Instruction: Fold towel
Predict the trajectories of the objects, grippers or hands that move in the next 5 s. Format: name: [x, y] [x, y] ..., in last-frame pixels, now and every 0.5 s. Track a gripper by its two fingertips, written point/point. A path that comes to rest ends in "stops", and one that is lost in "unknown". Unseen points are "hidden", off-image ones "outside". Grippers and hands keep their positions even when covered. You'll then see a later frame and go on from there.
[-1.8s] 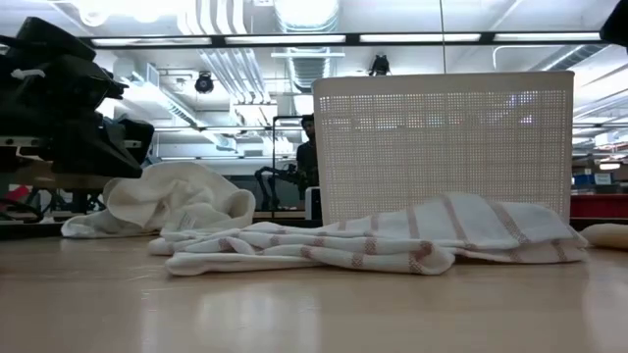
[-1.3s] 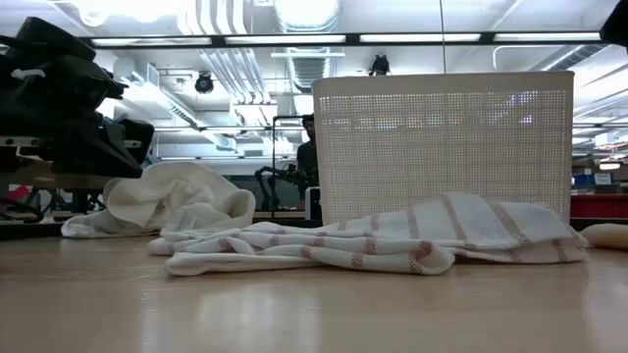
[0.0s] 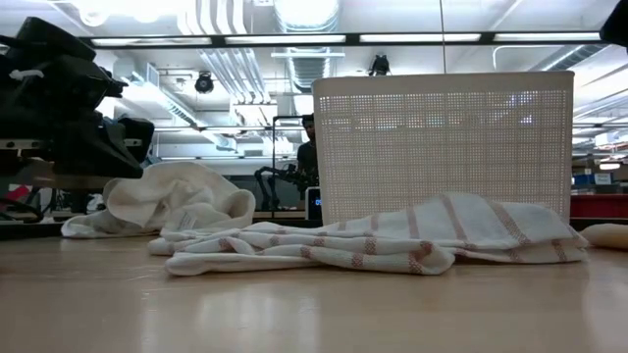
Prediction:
robot's left gripper: [141, 177]/[141, 177] [148, 176]/[148, 176] [176, 36]/[176, 36] outside [233, 2]/[233, 2] outside [309, 48]/[309, 48] [286, 77]/[286, 77] [235, 158]/[235, 157] [214, 250]/[205, 247] [225, 222]/[214, 221]

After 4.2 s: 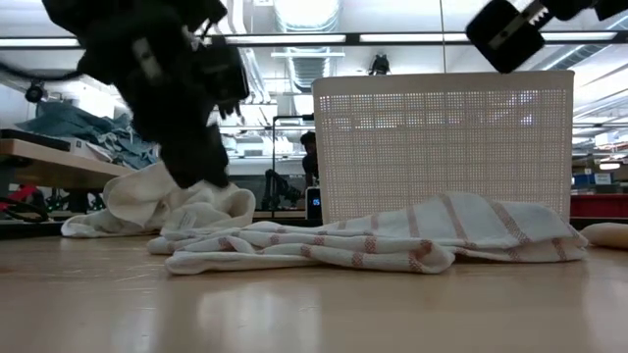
white towel with red stripes: [383, 238] [377, 238] [374, 237] [377, 237] [360, 223] [345, 210] [341, 202] [339, 197] [340, 198] [337, 195] [334, 192]
robot's left gripper: [221, 206]/[219, 204] [220, 232]/[209, 228] [217, 235]/[205, 236] [214, 252]/[210, 253] [216, 191]/[216, 191] [227, 139]/[227, 139] [235, 115]/[235, 115] [239, 109]/[239, 109] [243, 115]/[243, 115] [242, 112]/[242, 112] [220, 119]/[220, 116]
robot's right gripper: outside outside outside outside [515, 8]/[514, 8] [445, 160]/[422, 168] [403, 157]/[381, 162] [392, 198]/[374, 196] [398, 213]/[381, 209] [383, 210]/[377, 204] [392, 158]/[392, 158]

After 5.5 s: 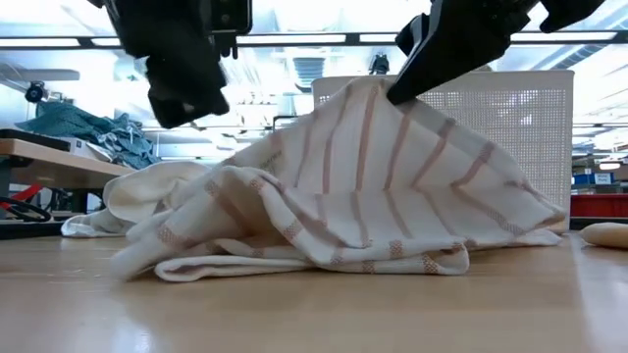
white towel with red stripes: [348, 194] [346, 192] [343, 191] [342, 184] [339, 173] [339, 141] [287, 118] [246, 108] [240, 108] [247, 115] [276, 133]
robot's left gripper: [233, 114]/[230, 93] [296, 111]/[296, 80] [285, 166]/[293, 146] [286, 182]/[291, 174] [286, 62]/[286, 62] outside outside outside outside outside outside
robot's right gripper: [383, 105]/[383, 105] [362, 108]/[362, 108] [359, 108]/[359, 108] [354, 87]/[354, 87] [377, 70]/[374, 74] outside outside outside outside outside outside

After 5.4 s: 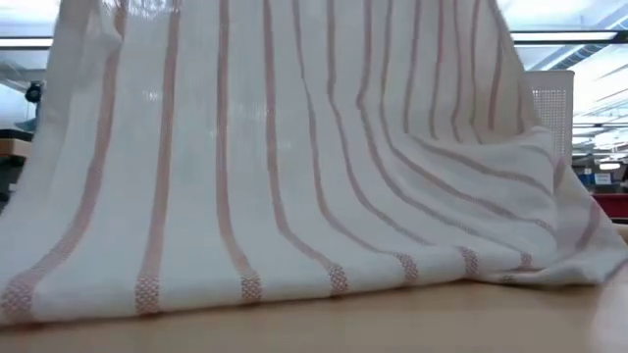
white towel with red stripes: [299, 147] [309, 147] [299, 118] [289, 113] [265, 113] [285, 133] [304, 157] [314, 176] stops

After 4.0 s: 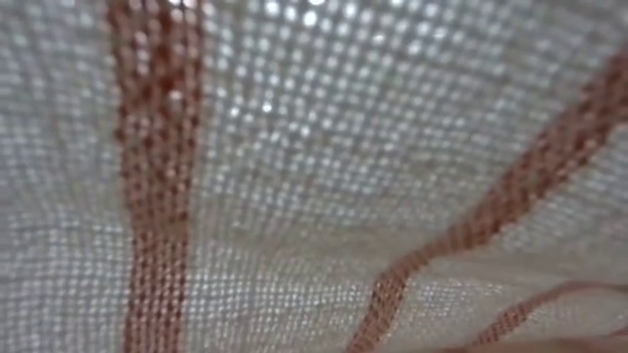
white towel with red stripes: [314, 176] [314, 176] [314, 176] [314, 186] [316, 218] [319, 250] [321, 253] [324, 257] [324, 257] [275, 196] [260, 194]
robot's left gripper: outside outside outside [157, 123]/[157, 123] [155, 134]/[155, 134] [150, 168]/[154, 176] [93, 76]/[91, 61] outside outside outside outside
robot's right gripper: outside outside outside [510, 165]/[510, 165] [456, 165]/[456, 165] [445, 172]/[437, 169] [495, 95]/[473, 103] [593, 41]/[553, 63] outside/[596, 82] outside outside

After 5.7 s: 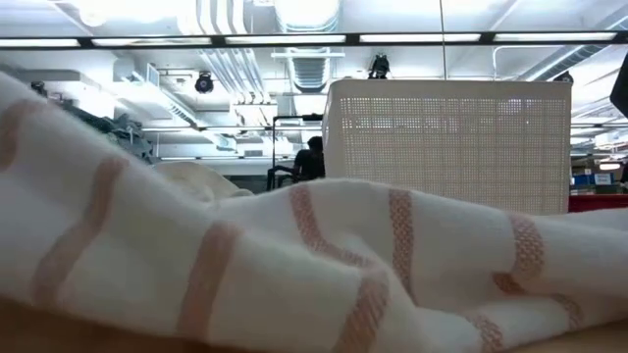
white towel with red stripes: [275, 250] [285, 245] [300, 169] [313, 123] [333, 103] [341, 70] [314, 81] [305, 116] [314, 147] [314, 176] [314, 176]

